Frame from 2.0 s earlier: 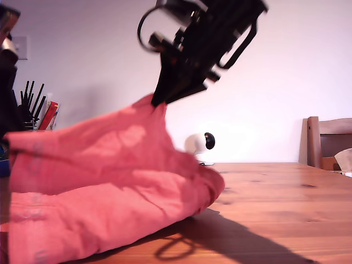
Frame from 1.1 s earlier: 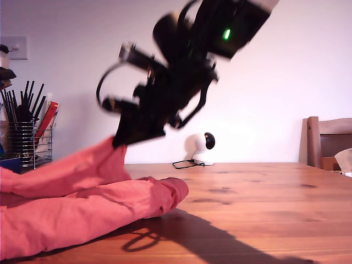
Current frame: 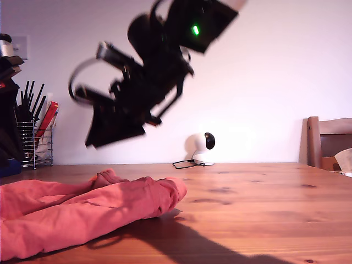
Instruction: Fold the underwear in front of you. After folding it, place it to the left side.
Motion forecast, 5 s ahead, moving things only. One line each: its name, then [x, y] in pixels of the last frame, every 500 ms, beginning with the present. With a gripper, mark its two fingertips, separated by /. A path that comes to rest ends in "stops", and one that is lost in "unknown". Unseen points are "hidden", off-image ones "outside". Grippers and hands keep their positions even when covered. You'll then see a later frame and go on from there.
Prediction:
coral pink underwear: [71, 211] [71, 211] [73, 213] [90, 214] [117, 212] [144, 211] [142, 211] [140, 212] [138, 212] [136, 211] [135, 211]
robot's left gripper: [5, 167]/[21, 159] [52, 174]/[52, 174] [57, 198]/[58, 198] [41, 209]/[42, 209] [76, 210]/[77, 210] [74, 217]/[74, 217] [109, 161]/[109, 161] [120, 211]/[121, 211] [105, 215]/[105, 215] [102, 217]/[102, 217] [102, 179]/[102, 179]
robot's right gripper: [88, 152]/[97, 153] [86, 159]/[86, 160] [84, 185]/[85, 185] [99, 224]/[100, 224] [159, 193]/[159, 193] [144, 184]/[145, 184] [151, 188]/[151, 188] [163, 202]/[164, 202] [172, 214]/[173, 214] [164, 208]/[164, 208] [158, 154]/[159, 154]

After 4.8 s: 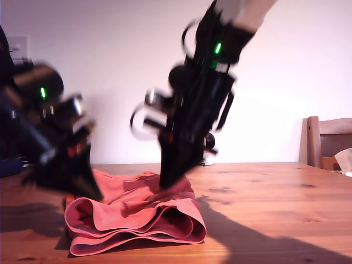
robot's left gripper: [101, 204]/[101, 204] [93, 164]/[93, 164] [68, 154]/[68, 154] [35, 192]/[52, 172] [25, 212]/[61, 172] [28, 213]/[64, 172] [27, 214]/[63, 174] [27, 213]/[63, 175] [46, 244]/[84, 200] [93, 240]/[127, 198] [109, 242]/[138, 201]
robot's right gripper: [161, 192]/[161, 192] [168, 137]/[169, 137] [194, 127]/[195, 127] [198, 163]/[205, 168] [187, 177]/[216, 201] [175, 200]/[206, 225] [165, 209]/[194, 234] [182, 229]/[187, 232] [181, 231]/[183, 232] stops

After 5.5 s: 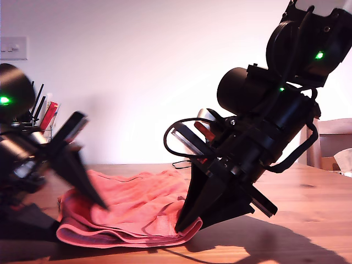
coral pink underwear: [129, 210] [133, 210] [138, 210] [140, 207] [136, 201] [134, 214] [130, 206] [128, 196] [125, 188] [122, 182] [121, 178]
robot's left gripper: [84, 240]/[99, 223] [99, 224]/[101, 221] [104, 208]/[106, 205] [122, 189]/[124, 185] [113, 189]/[114, 186] [102, 191]/[103, 188] [115, 169]/[116, 166] [119, 158]/[121, 156] [119, 149]/[120, 146] [125, 134]/[126, 132] [128, 126]/[128, 124]
robot's right gripper: [176, 233]/[178, 235] [173, 235]/[175, 237] [196, 204]/[199, 205] [232, 183]/[234, 185] [205, 151]/[207, 152] [198, 145]/[211, 153] [169, 141]/[180, 150] [147, 141]/[157, 143] [128, 140]/[140, 140] [122, 155]/[139, 151] [126, 176]/[144, 170]

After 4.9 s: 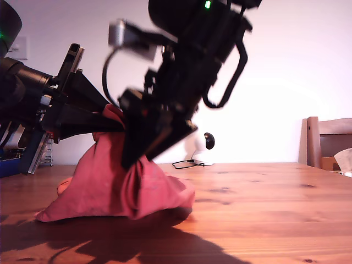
coral pink underwear: [121, 178] [120, 179] [119, 179] [122, 181] [130, 186] [139, 190] [152, 191] [168, 191] [172, 191] [164, 189] [158, 191]
robot's left gripper: [128, 125]/[128, 123] [126, 130]/[127, 128] [126, 131]/[127, 128] [128, 126]/[129, 123] [116, 134]/[117, 132] [100, 156]/[112, 119] [85, 160]/[89, 153] [111, 158]/[111, 158] [130, 190]/[130, 190] [117, 247]/[117, 247] [114, 256]/[115, 256]
robot's right gripper: [125, 168]/[143, 163] [122, 178]/[142, 174] [132, 176]/[134, 176] [147, 180]/[149, 180] [160, 179]/[162, 179] [178, 187]/[179, 186] [198, 197]/[199, 197] [202, 196]/[203, 196] [209, 184]/[210, 185] [215, 180]/[216, 181] [182, 151]/[183, 151]

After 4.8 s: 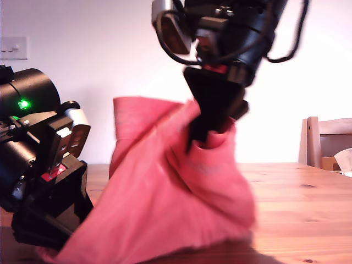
coral pink underwear: [159, 188] [155, 196] [150, 203] [149, 210] [150, 216] [149, 216] [148, 218] [147, 219] [143, 219] [140, 218] [140, 219]
robot's left gripper: [111, 255]/[111, 254] [124, 260]/[124, 260] outside outside outside [128, 184]/[128, 183] [143, 217]/[143, 217] [143, 223]/[144, 223] [129, 219]/[129, 219] stops
robot's right gripper: [191, 159]/[192, 159] [171, 174]/[173, 175] [164, 198]/[165, 197] [152, 141]/[159, 142] [159, 142]/[171, 147] [157, 141]/[169, 147] [152, 141]/[169, 148] [136, 154]/[156, 158] [128, 176]/[149, 178] [127, 129]/[148, 134] [130, 175]/[154, 170]

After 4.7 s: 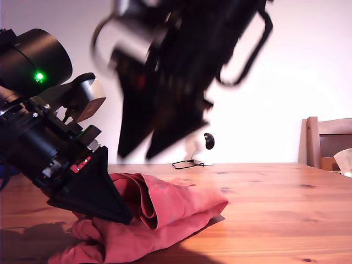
coral pink underwear: [140, 218] [140, 219] [139, 219] [139, 220] [139, 222] [139, 222] [147, 202] [151, 199] [154, 203] [151, 202] [145, 198]
robot's left gripper: [130, 219]/[130, 219] [126, 219]/[126, 219] [123, 218]/[123, 218] [122, 214]/[123, 214] [122, 225]/[122, 225] [123, 235]/[124, 235] [126, 244]/[126, 244] [141, 195]/[142, 195] [145, 229]/[146, 229] [127, 248]/[127, 248] outside
robot's right gripper: [120, 148]/[143, 150] [126, 167]/[150, 162] [127, 190]/[152, 184] [127, 193]/[152, 186] [134, 210]/[152, 203] [152, 209]/[154, 208] [160, 172]/[162, 172] [166, 176]/[167, 175] [172, 182]/[173, 181] [173, 180]/[174, 179] [167, 151]/[168, 151]

